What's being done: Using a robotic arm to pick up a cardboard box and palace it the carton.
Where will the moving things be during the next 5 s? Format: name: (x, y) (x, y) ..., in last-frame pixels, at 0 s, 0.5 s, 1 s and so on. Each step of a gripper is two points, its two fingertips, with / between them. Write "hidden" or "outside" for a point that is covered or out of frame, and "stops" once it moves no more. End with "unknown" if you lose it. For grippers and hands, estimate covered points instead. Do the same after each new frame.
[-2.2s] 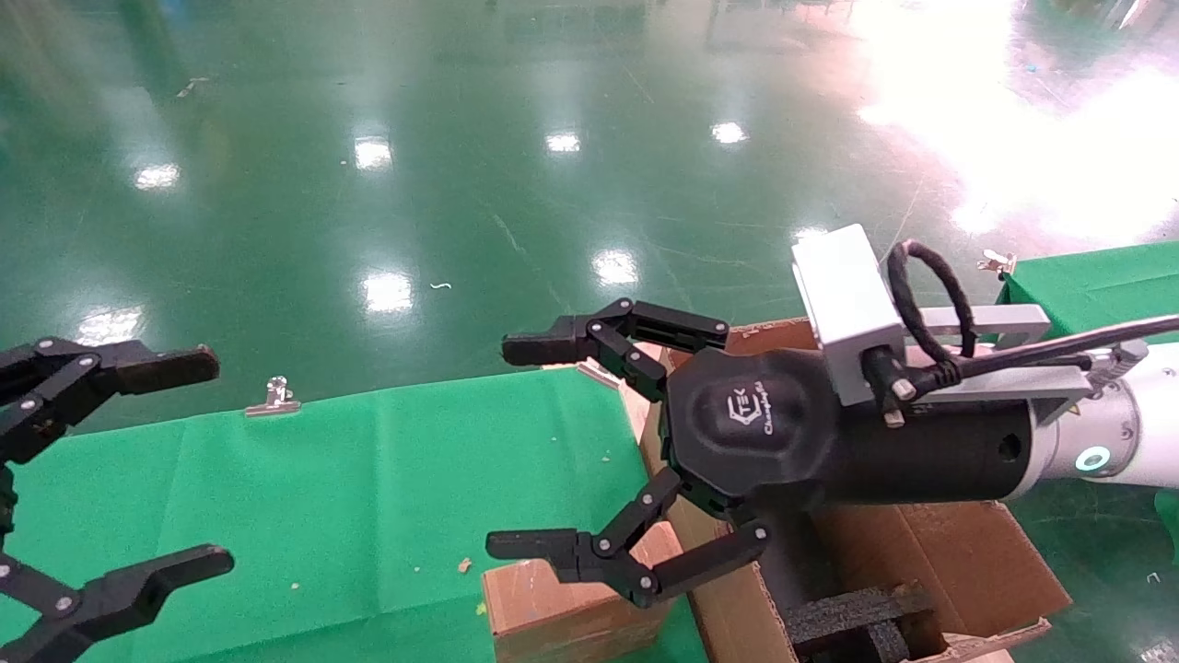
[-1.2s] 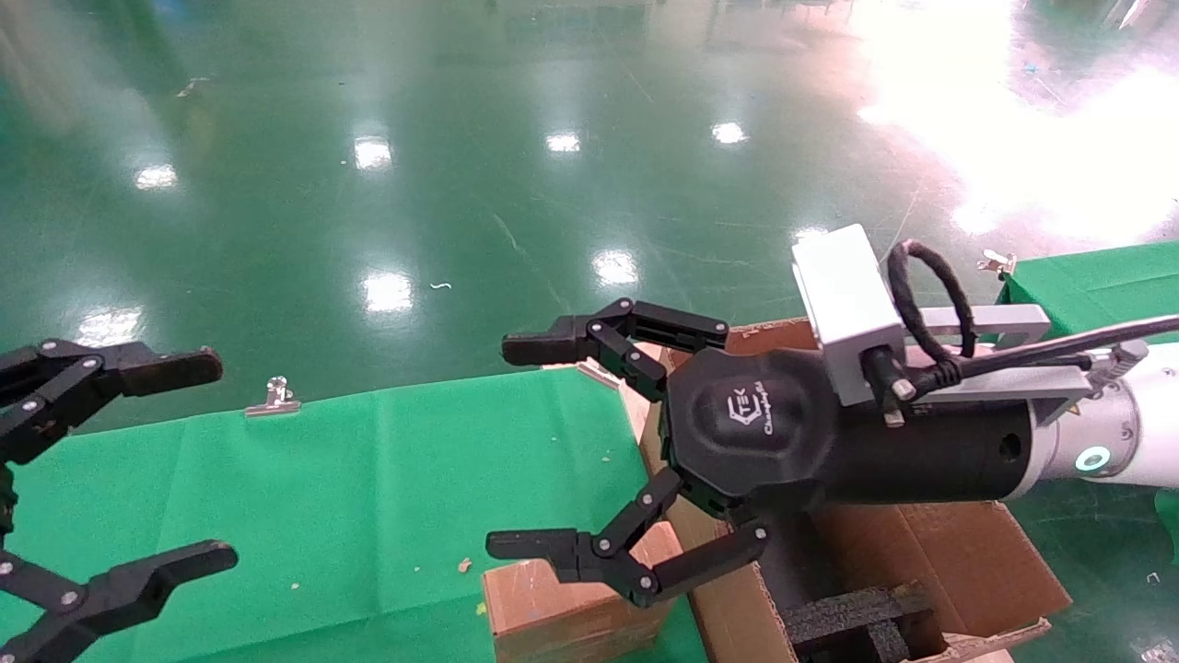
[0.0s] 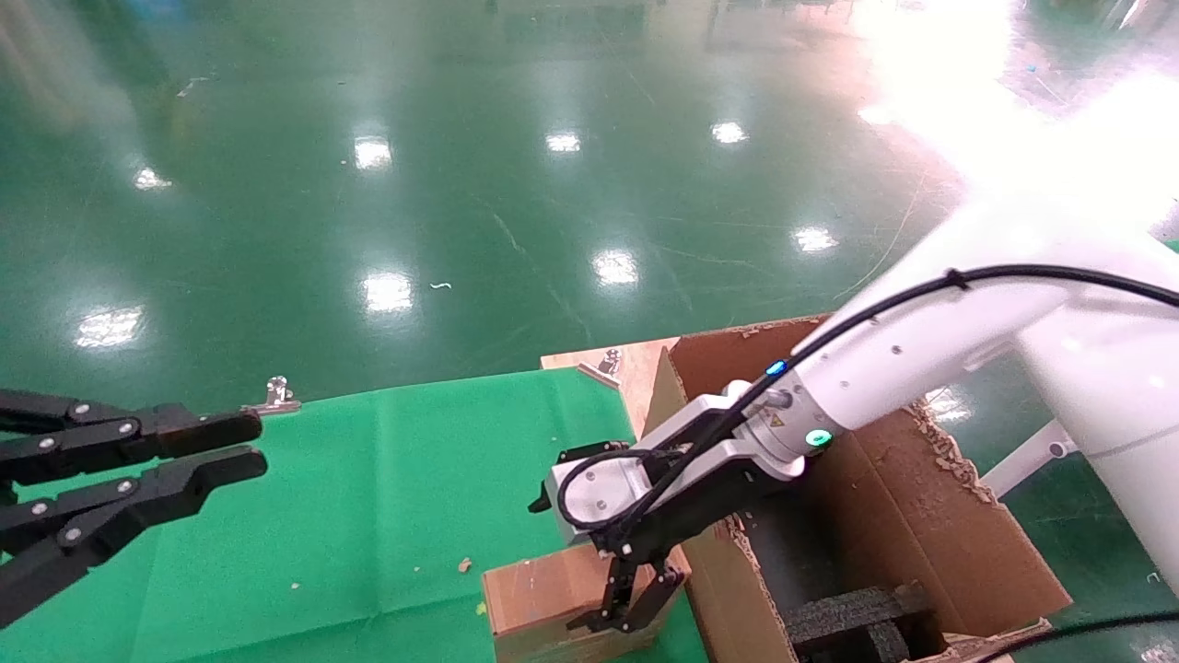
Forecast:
small brown cardboard box: (582, 599) (582, 599) (582, 599) (582, 599) (581, 564) (581, 442) (627, 334) (765, 353) (901, 391) (921, 405) (921, 420)
robot's left gripper: (119, 496)/(115, 444) (121, 475)/(120, 462) (121, 485)/(117, 453) (108, 529)/(99, 421) (83, 570)/(73, 400) (75, 581)/(65, 395) stops
robot's right gripper: (570, 622)/(538, 528) (607, 617)/(565, 535) (609, 616)/(567, 537) (600, 610)/(567, 549) (587, 572)/(573, 544) (593, 414)/(583, 391) (649, 326)/(642, 302) (830, 316)/(825, 294) (909, 374)/(909, 354) (924, 377)/(933, 365) (951, 416)/(963, 410)

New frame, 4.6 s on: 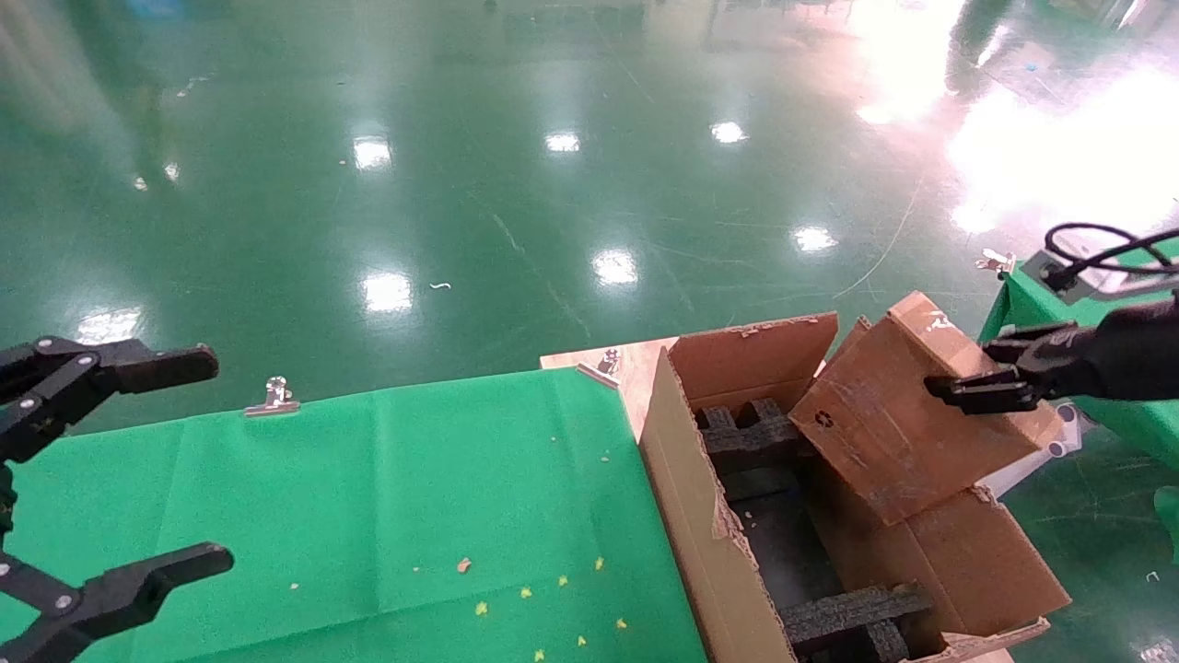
small brown cardboard box: (925, 407) (920, 423) (915, 439) (910, 455) (910, 468) (903, 484) (886, 499) (879, 510) (871, 521) stops
robot's right gripper: (930, 382)/(940, 372) (953, 423)/(965, 418) (948, 429)/(960, 424) (920, 422)/(933, 417) (916, 432)/(930, 427) (910, 447)/(924, 443) (889, 463)/(902, 459) (874, 483)/(885, 478) (865, 501)/(875, 497) (862, 505)/(874, 500) (856, 502)/(881, 491)

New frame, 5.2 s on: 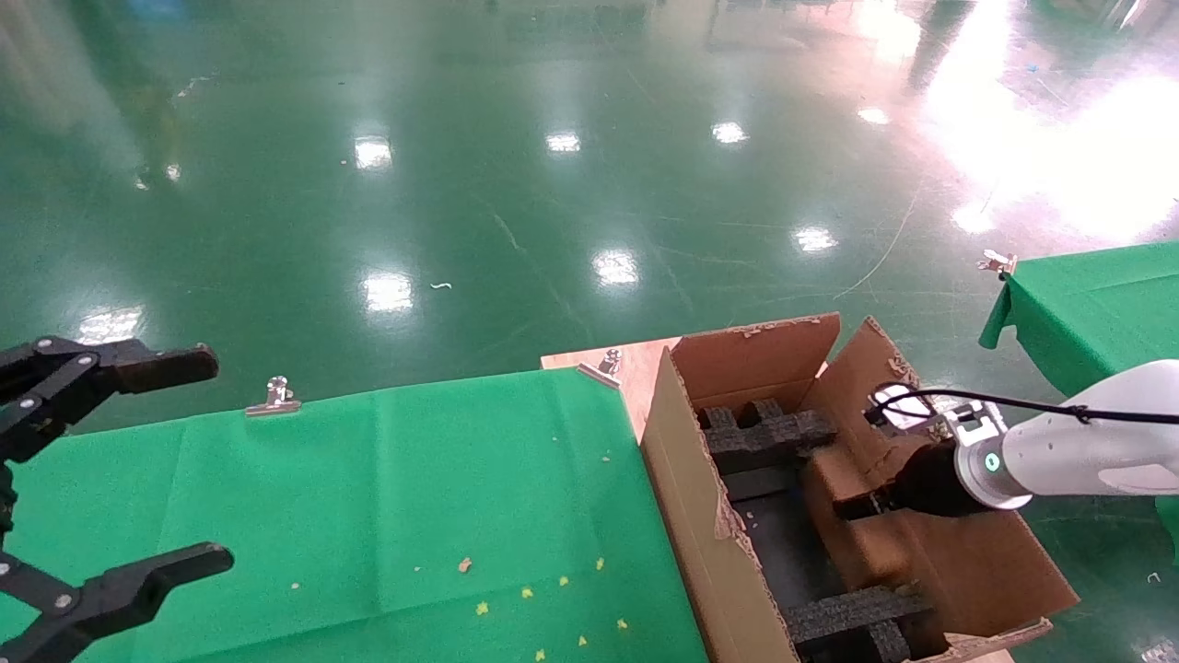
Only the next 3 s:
robot's right gripper: (852, 492)/(884, 477) (803, 414)/(850, 390) (685, 404)/(729, 361) (645, 423)/(687, 373) (575, 444)/(611, 381) (510, 472)/(538, 385) (481, 508)/(496, 381)

